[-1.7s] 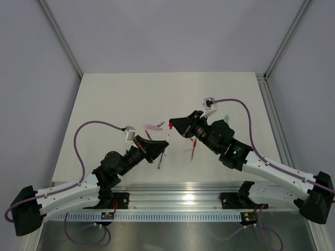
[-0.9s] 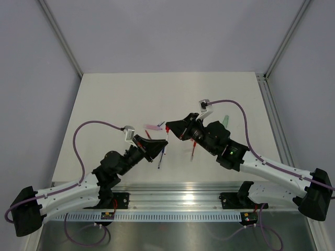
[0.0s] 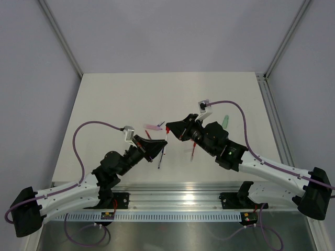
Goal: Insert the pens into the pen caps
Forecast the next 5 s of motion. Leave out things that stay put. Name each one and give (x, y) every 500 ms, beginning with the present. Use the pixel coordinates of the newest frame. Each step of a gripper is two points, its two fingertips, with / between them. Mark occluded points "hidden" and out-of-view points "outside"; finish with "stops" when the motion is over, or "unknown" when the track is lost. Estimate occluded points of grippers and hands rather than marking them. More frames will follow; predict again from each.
white marker pen: (166, 143) (166, 143) (166, 143) (166, 144) (166, 145) (167, 151) (170, 155) (169, 150) stops
red marker cap: (167, 130) (168, 129) (168, 129) (168, 131) (167, 134) (168, 141) (171, 145) (169, 140) stops
robot's left gripper: (166, 141)/(166, 141) (166, 141)/(166, 141) (166, 141)/(166, 141) (166, 141)/(166, 141) (165, 141)/(166, 141) (167, 147)/(168, 147) (170, 152)/(171, 152) (169, 147)/(169, 147) stops
robot's right gripper: (168, 124)/(169, 124) (168, 124)/(169, 124) (169, 123)/(169, 123) (167, 125)/(168, 125) (167, 128)/(168, 128) (168, 137)/(169, 136) (171, 141)/(172, 141) (170, 141)/(176, 139) (170, 152)/(173, 150) (168, 157)/(171, 154) (165, 159)/(169, 156)

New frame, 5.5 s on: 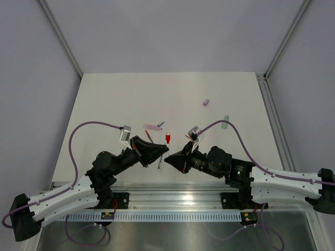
white marker pen: (167, 149) (167, 149) (166, 149) (165, 149) (165, 149) (165, 148) hidden hidden (166, 147) (166, 149) (164, 155)
red marker cap: (168, 138) (167, 138) (166, 139) (165, 138) (166, 139) (164, 138) hidden hidden hidden (165, 141) (164, 148)
robot's left gripper: (168, 147)/(168, 147) (167, 147)/(168, 150) (169, 150)/(171, 153) (170, 150)/(170, 151) (169, 149)/(170, 150) (168, 146)/(168, 146) (167, 145)/(167, 146) (168, 146)/(168, 146) (168, 146)/(168, 146) (167, 149)/(168, 150) (167, 156)/(167, 156)
robot's right gripper: (166, 158)/(166, 158) (165, 158)/(166, 158) (165, 158)/(165, 158) (163, 160)/(167, 156) (174, 155)/(182, 147) (161, 132)/(175, 127) (160, 135)/(170, 131) (158, 133)/(166, 131) (162, 133)/(165, 132) (164, 137)/(166, 137) (165, 145)/(167, 145)

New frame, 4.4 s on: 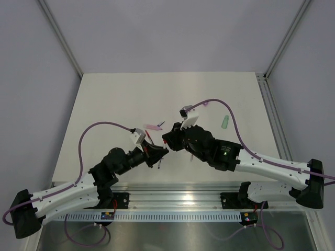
white marker pen: (166, 148) (164, 154) (162, 157) (162, 158) hidden hidden (154, 162) (154, 162) hidden hidden (167, 152)
red marker cap: (165, 140) (164, 147) (164, 150) (164, 151) hidden hidden hidden hidden (162, 145) hidden hidden
robot's left gripper: (167, 148)/(168, 149) (167, 155)/(168, 156) (164, 155)/(165, 156) (164, 157)/(164, 157) (164, 154)/(164, 154) (161, 158)/(161, 159) (158, 160)/(158, 160) (159, 160)/(159, 160) (165, 155)/(165, 155) (169, 151)/(170, 151) (171, 149)/(171, 150)
robot's right gripper: (164, 136)/(166, 135) (165, 144)/(167, 144) (163, 145)/(165, 145) (162, 147)/(163, 147) (159, 144)/(161, 144) (158, 149)/(160, 149) (156, 150)/(158, 151) (157, 152)/(159, 152) (161, 145)/(163, 145) (163, 141)/(166, 140) (160, 140)/(165, 139)

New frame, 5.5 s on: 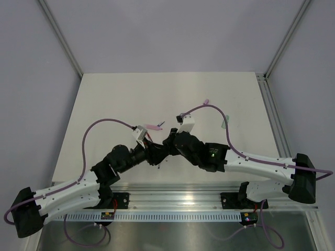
white marker pen: (169, 153) (184, 127) (187, 111) (189, 116) (191, 119) (191, 119) (191, 119) (191, 119) (191, 119) (191, 119) hidden
robot's left gripper: (166, 146)/(170, 150) (151, 138)/(164, 145) (142, 139)/(158, 144) (142, 139)/(157, 144) (141, 139)/(157, 143) (140, 139)/(156, 143) (139, 138)/(156, 142) (133, 138)/(150, 140) (127, 142)/(142, 142) (102, 141)/(117, 143) (97, 145)/(113, 147)
robot's right gripper: (164, 142)/(167, 142) (182, 118)/(184, 118) (187, 105)/(189, 105) (190, 112)/(192, 112) (189, 114)/(193, 114) (188, 106)/(197, 107) (199, 97)/(207, 98) (170, 115)/(175, 113) (155, 124)/(160, 119) (150, 128)/(154, 122) (152, 129)/(155, 124)

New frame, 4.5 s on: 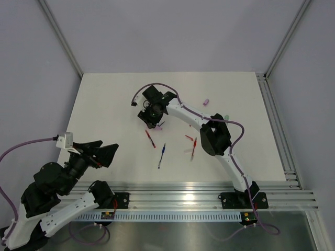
pink highlighter: (153, 127) (153, 127) (153, 127) (153, 131) (153, 142) (158, 158) (159, 160) (160, 162) (158, 157) (157, 151) (155, 147)
robot's left gripper: (102, 141)/(117, 144) (97, 145)/(113, 147) (97, 145)/(113, 147) (97, 145)/(113, 147) (103, 144)/(119, 146) (133, 148)/(144, 148) (143, 152)/(153, 150) (151, 154)/(157, 153) (154, 152)/(155, 151) (151, 142)/(151, 142) (144, 136)/(144, 136)
robot's right gripper: (150, 128)/(153, 122) (152, 129)/(155, 124) (153, 131)/(156, 126) (153, 129)/(154, 126) (152, 123)/(153, 120) (160, 164)/(162, 160) (158, 164)/(161, 160) (157, 163)/(159, 159) (157, 164)/(160, 157) (156, 159)/(166, 144) (156, 147)/(168, 140)

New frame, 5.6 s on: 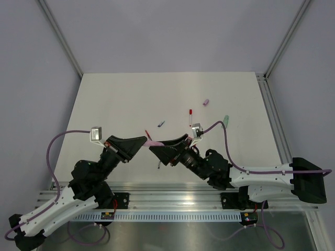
pink highlighter: (154, 144) (155, 151) (156, 160) (160, 173) (159, 181) (155, 176) (151, 170) (142, 163) (131, 156) (127, 156) (124, 157)
robot's left gripper: (146, 137)/(146, 137) (146, 138)/(145, 140) (142, 151)/(143, 160) (156, 176)/(156, 185) (158, 182)/(157, 188) (157, 186)/(157, 189) (155, 183)/(155, 185) (141, 163)/(142, 165) (135, 161)/(136, 163) (133, 162)/(134, 164) (131, 163)/(133, 165)
robot's right gripper: (150, 146)/(154, 142) (151, 146)/(152, 144) (158, 160)/(159, 158) (164, 179)/(165, 177) (158, 182)/(159, 180) (152, 179)/(152, 177) (152, 174)/(156, 163) (192, 111)/(195, 111) (205, 92)/(213, 97) (208, 96)/(214, 101) (204, 99)/(209, 105)

